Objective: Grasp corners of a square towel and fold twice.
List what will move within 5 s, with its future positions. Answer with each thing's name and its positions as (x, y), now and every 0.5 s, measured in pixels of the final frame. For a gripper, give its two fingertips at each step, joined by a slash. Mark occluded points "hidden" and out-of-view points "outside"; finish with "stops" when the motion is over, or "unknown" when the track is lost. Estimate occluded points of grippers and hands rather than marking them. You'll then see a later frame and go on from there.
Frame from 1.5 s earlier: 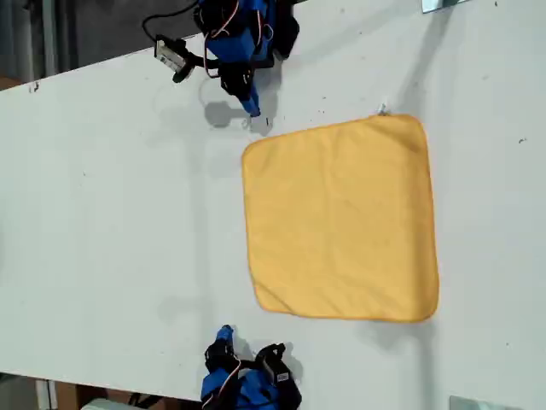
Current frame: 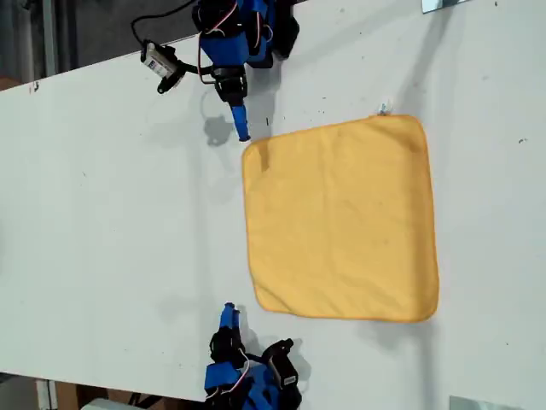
yellow square towel: (341, 220) (341, 220) (341, 220) (339, 218) (335, 213) (332, 208) (331, 208) (308, 205) (271, 213) (250, 219) (249, 221)
left gripper: (229, 304)/(236, 311) (242, 309)/(248, 319) (254, 314)/(259, 327) (260, 311)/(264, 326) (261, 301)/(265, 319) (262, 292)/(266, 312) (266, 300)/(268, 308) (238, 297)/(240, 302) (199, 293)/(201, 297) (190, 291)/(192, 298) (217, 291)/(219, 305)
right gripper: (244, 140)/(248, 138) (255, 154)/(251, 140) (267, 169)/(255, 143) (269, 171)/(256, 146) (264, 166)/(255, 151) (259, 162)/(255, 155) (258, 161)/(255, 156) (243, 156)/(239, 151) (215, 161)/(210, 153) (207, 162)/(200, 148) (225, 157)/(215, 134)

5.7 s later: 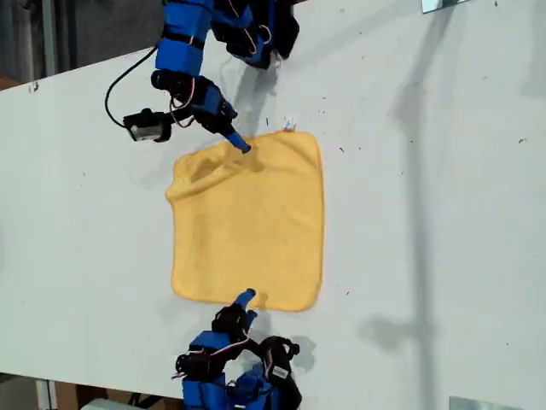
yellow square towel: (248, 223) (248, 223) (247, 222) (244, 221) (237, 219) (212, 223) (192, 228) (182, 230) (186, 228) (191, 226) (195, 225)
left gripper: (253, 291)/(255, 313) (285, 294)/(287, 316) (302, 296)/(304, 314) (306, 296)/(307, 302) (288, 293)/(288, 298) (216, 303)/(216, 308) (164, 309)/(164, 313) (147, 301)/(149, 306) (163, 299)/(164, 304) (182, 297)/(183, 302) (196, 290)/(197, 302)
right gripper: (248, 150)/(235, 115) (303, 153)/(287, 125) (315, 154)/(301, 134) (308, 145)/(305, 140) (280, 141)/(279, 136) (212, 149)/(212, 144) (169, 158)/(169, 153) (162, 166)/(160, 161) (173, 163)/(172, 158) (185, 159)/(186, 155) (198, 160)/(196, 149)

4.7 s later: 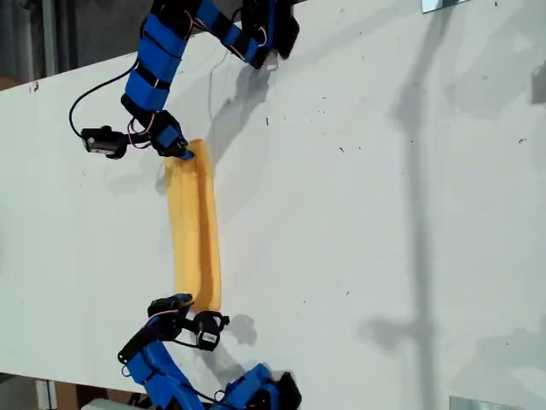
yellow square towel: (194, 225) (196, 225) (200, 226) (199, 215) (189, 188) (187, 182) (188, 184) stops
left gripper: (190, 296)/(191, 302) (199, 286)/(201, 303) (187, 297)/(191, 319) (196, 309)/(202, 330) (222, 305)/(228, 324) (231, 302)/(237, 320) (234, 301)/(239, 320) (236, 301)/(241, 319) (235, 304)/(241, 320) (234, 308)/(241, 322) (233, 312)/(241, 323)
right gripper: (191, 157)/(192, 153) (203, 162)/(198, 145) (192, 163)/(188, 136) (189, 150)/(185, 135) (167, 127)/(165, 115) (157, 144)/(155, 132) (152, 176)/(150, 165) (147, 208)/(145, 198) (175, 177)/(174, 169) (206, 142)/(207, 137) (232, 112)/(235, 108)

